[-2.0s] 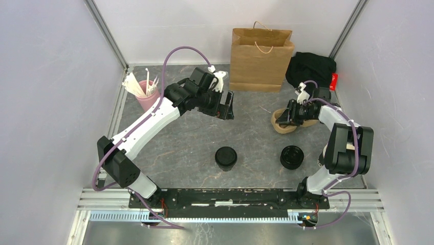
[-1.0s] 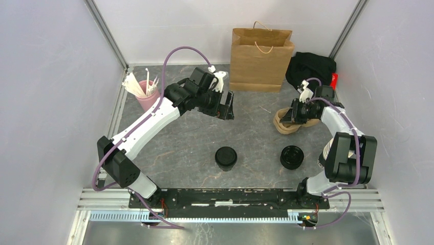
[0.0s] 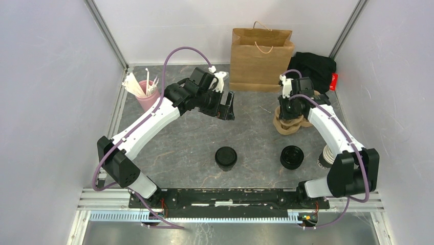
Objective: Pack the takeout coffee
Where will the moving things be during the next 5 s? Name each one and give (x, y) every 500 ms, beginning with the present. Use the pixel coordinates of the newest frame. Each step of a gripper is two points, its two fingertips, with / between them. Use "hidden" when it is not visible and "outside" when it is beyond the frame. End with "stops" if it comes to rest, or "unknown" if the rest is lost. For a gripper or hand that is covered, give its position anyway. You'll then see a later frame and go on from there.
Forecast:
cardboard cup carrier: (297, 112) (275, 97) (247, 98) (227, 100) (227, 101) (225, 103) (224, 104) (223, 104) (222, 105) (221, 105) (214, 104)
robot's left gripper: (217, 113)/(233, 118) (214, 101)/(229, 101) (215, 94)/(224, 91) (217, 95)/(222, 93) (217, 100)/(220, 99) (215, 99)/(218, 98) (215, 99)/(218, 98) (216, 101)/(218, 100) (216, 101)/(216, 101) (211, 104)/(211, 104) (204, 104)/(204, 104)
robot's right gripper: (281, 118)/(281, 117) (256, 104)/(257, 104) (226, 107)/(226, 107) (218, 113)/(218, 113) (218, 113)/(218, 113) (218, 115)/(218, 115) (218, 116)/(218, 116) (218, 116)/(218, 116) (217, 117)/(220, 114) (267, 81)/(284, 82) (295, 32)/(317, 35)

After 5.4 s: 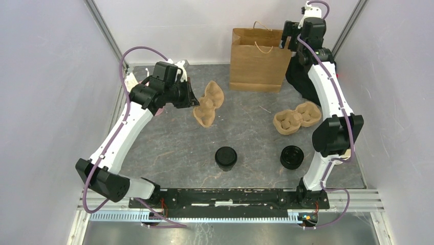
brown paper bag: (260, 60) (260, 60) (260, 60) (256, 62) (244, 71) (228, 82) (226, 89) (232, 92) (236, 93) stops
cardboard cup carrier: (208, 104) (208, 105) (210, 106) (206, 105) (187, 83) (172, 56) (184, 51) (193, 48) (213, 53) (232, 81) (234, 92)
robot's left gripper: (199, 104)/(199, 104) (199, 105)/(199, 105) (200, 106)/(200, 106) (198, 106)/(198, 106) (178, 86)/(178, 86) (161, 67)/(161, 67) (170, 62)/(170, 62) (178, 60)/(178, 60) (194, 64)/(194, 64) (210, 88)/(210, 88) (212, 97)/(212, 97)
robot's right gripper: (284, 39)/(303, 41) (286, 40)/(297, 40) (289, 40)/(291, 40) (285, 46)/(285, 46) (255, 66)/(255, 66) (249, 83)/(249, 83) (251, 75)/(251, 75) (264, 82)/(264, 82) (266, 72)/(272, 71) (263, 66)/(268, 64) (265, 66)/(266, 67)

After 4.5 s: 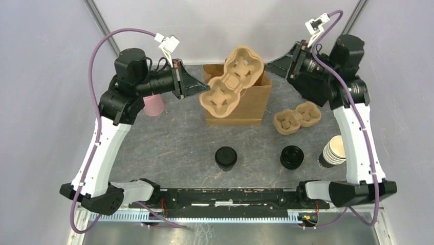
cardboard cup carrier: (232, 81) (234, 92) (234, 100) (234, 105) (234, 107) (234, 107) (249, 94) (290, 63) (307, 74) (320, 88) (299, 95)
robot's left gripper: (210, 87)/(210, 87) (212, 97)/(212, 97) (212, 103)/(212, 103) (213, 106)/(213, 106) (213, 108)/(213, 108) (213, 108)/(213, 108) (196, 88)/(210, 91) (189, 82)/(208, 79) (195, 79)/(214, 77) (199, 81)/(208, 80) (204, 78)/(204, 78)
robot's right gripper: (263, 66)/(269, 64) (265, 66)/(266, 67) (270, 72)/(271, 74) (258, 82)/(258, 83) (258, 83)/(258, 84) (258, 86)/(258, 86) (265, 76)/(265, 76) (316, 59)/(316, 59) (336, 71)/(336, 71) (347, 88)/(347, 88) (344, 93)/(344, 93)

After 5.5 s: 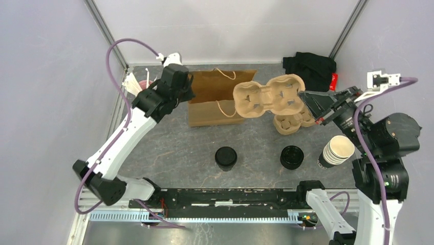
cardboard cup carrier: (269, 97) (254, 89) (239, 86) (227, 83) (227, 73) (224, 78) (219, 87) (216, 88) (214, 88) (212, 88) hidden
robot's left gripper: (190, 89)/(190, 89) (191, 91)/(191, 91) (192, 93)/(192, 93) (192, 96)/(192, 96) (192, 99)/(192, 99) (192, 99)/(192, 99) (195, 98)/(195, 98) stops
robot's right gripper: (301, 89)/(301, 89) (288, 77)/(288, 77) (255, 76)/(255, 76) (244, 74)/(244, 74) (246, 60)/(246, 60) (236, 69)/(236, 69) (223, 79)/(223, 79) (221, 79)/(221, 79) (219, 78)/(219, 78) (214, 83)/(214, 83) (217, 87)/(217, 87)

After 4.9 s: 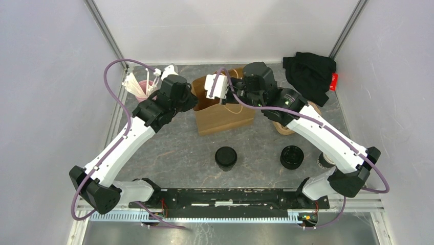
brown paper bag: (224, 101) (225, 102) (227, 102) (227, 102) (228, 102) (228, 101) (228, 101) (229, 101) (229, 100) (228, 96) (223, 75)
cardboard cup carrier: hidden hidden (224, 92) (225, 93) (226, 95) (226, 98) (227, 103) hidden hidden hidden (225, 80)
robot's left gripper: (197, 98)/(197, 98) (198, 99)/(198, 99) (201, 99)/(201, 99) (204, 100)/(204, 100) (205, 101)/(205, 101) (204, 101)/(204, 101) (204, 101)/(204, 101) (204, 99)/(204, 99) (204, 99)/(204, 99) (204, 97)/(204, 97) (199, 82)/(199, 82)
robot's right gripper: (218, 86)/(218, 86) (219, 96)/(219, 96) (229, 82)/(229, 82) (234, 85)/(234, 85) (234, 86)/(234, 86) (229, 87)/(229, 87) (232, 79)/(249, 75) (245, 67)/(267, 60) (246, 76)/(263, 72) (253, 76)/(253, 76) (250, 61)/(250, 61)

